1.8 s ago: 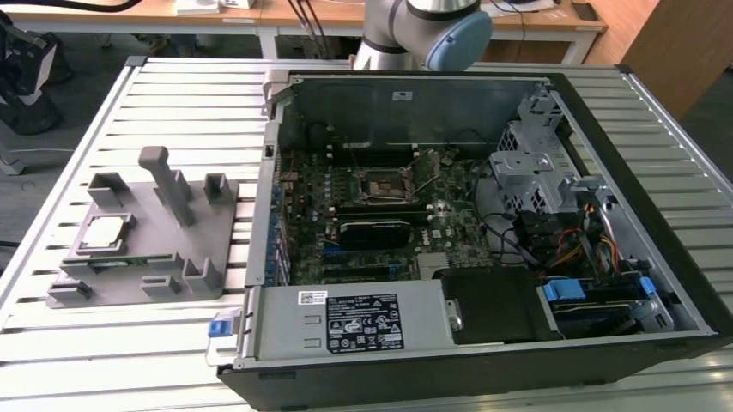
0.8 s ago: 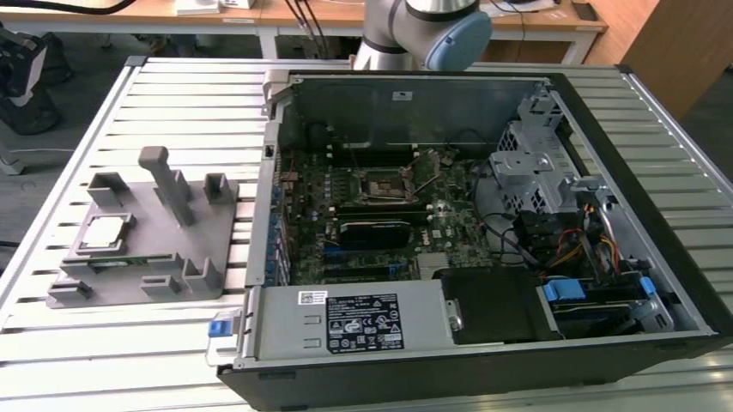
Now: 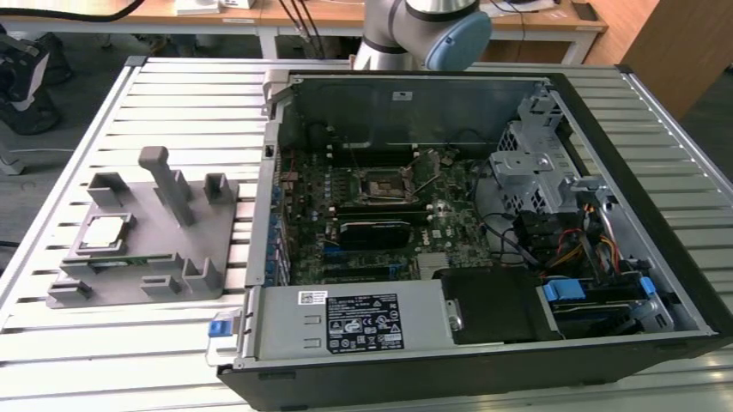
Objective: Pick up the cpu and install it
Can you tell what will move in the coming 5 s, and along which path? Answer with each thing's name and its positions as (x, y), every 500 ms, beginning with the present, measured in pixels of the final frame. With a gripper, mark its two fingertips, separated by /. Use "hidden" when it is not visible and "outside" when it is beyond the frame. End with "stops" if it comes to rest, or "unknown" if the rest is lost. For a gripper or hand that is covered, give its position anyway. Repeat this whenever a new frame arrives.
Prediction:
gripper: (36, 136)/(36, 136) (40, 142)/(39, 142) (40, 147)/(39, 147) (43, 152)/(42, 152) (46, 155)/(45, 155) (49, 156)/(48, 156) (49, 160)/(49, 160) (49, 165)/(48, 165) (49, 171)/(48, 171) (52, 177)/(51, 177) (54, 182)/(53, 182)

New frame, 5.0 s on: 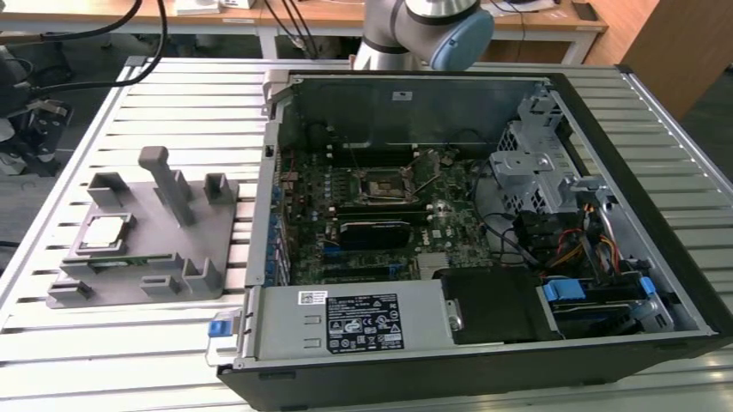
gripper: (54, 182)/(53, 182) (55, 188)/(55, 188) (61, 193)/(54, 193) (73, 196)/(49, 198) (87, 200)/(43, 203) (94, 204)/(40, 208) (98, 209)/(44, 213) (102, 212)/(49, 217) (104, 215)/(52, 219) (107, 218)/(55, 222) (109, 221)/(58, 224)

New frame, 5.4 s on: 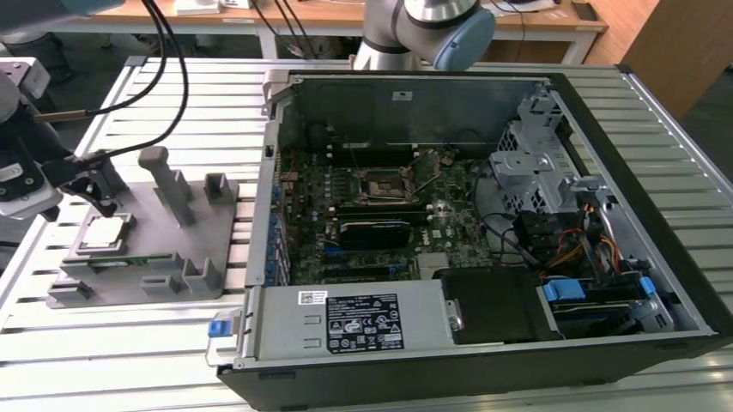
gripper: (110, 222)/(59, 226) (111, 224)/(61, 228) (113, 226)/(63, 229) (114, 228)/(65, 231) (116, 229)/(67, 232) (118, 230)/(69, 233) (119, 231)/(71, 234) (120, 233)/(73, 235) stops

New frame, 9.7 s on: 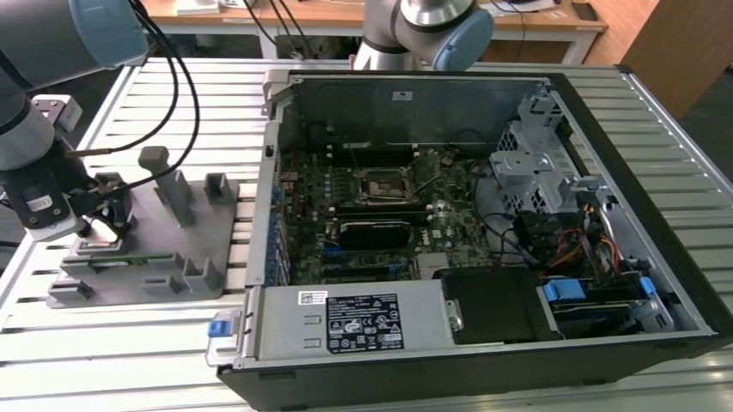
square silver CPU: (103, 232) (103, 232) (102, 232) (101, 231) (99, 227) (96, 224) (94, 222) (92, 220) (90, 219) stops
gripper: (121, 241)/(89, 242) (123, 240)/(86, 241) (123, 240)/(85, 241) (120, 240)/(88, 241) (118, 238)/(86, 239) (116, 235)/(83, 236) (114, 233)/(82, 234) (114, 232)/(81, 233) stops

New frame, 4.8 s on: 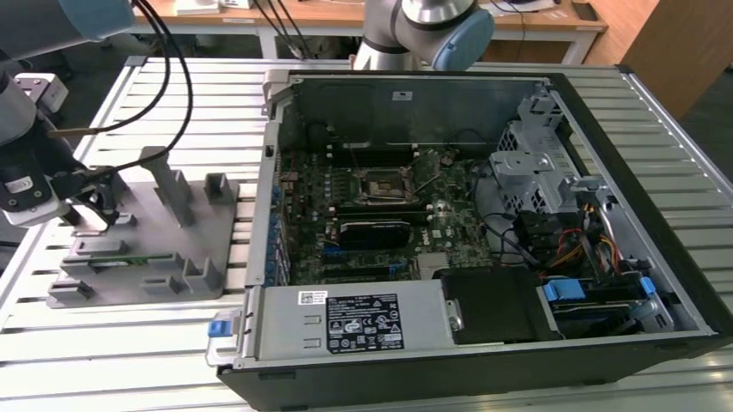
gripper: (111, 229)/(78, 230) (110, 228)/(77, 228) (110, 227)/(76, 228) (108, 225)/(75, 226) (107, 223)/(73, 224) (106, 222)/(72, 223) (105, 221)/(71, 221) (104, 219)/(69, 219) stops

